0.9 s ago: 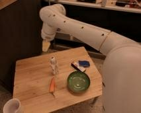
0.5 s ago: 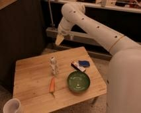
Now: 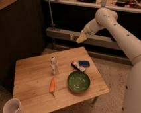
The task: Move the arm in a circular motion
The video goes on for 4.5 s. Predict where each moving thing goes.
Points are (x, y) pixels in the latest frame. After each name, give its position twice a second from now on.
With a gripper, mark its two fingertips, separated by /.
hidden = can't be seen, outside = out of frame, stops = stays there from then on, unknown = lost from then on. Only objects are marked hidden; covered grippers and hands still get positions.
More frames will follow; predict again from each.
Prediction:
robot's right gripper: (77, 41)/(82, 32) (82, 47)/(85, 37) (83, 65)/(87, 53) (83, 80)/(85, 67) (67, 84)/(66, 68) (45, 84)/(41, 69) (40, 71)/(36, 58) (48, 57)/(45, 45) (57, 48)/(57, 37) (71, 45)/(74, 36)

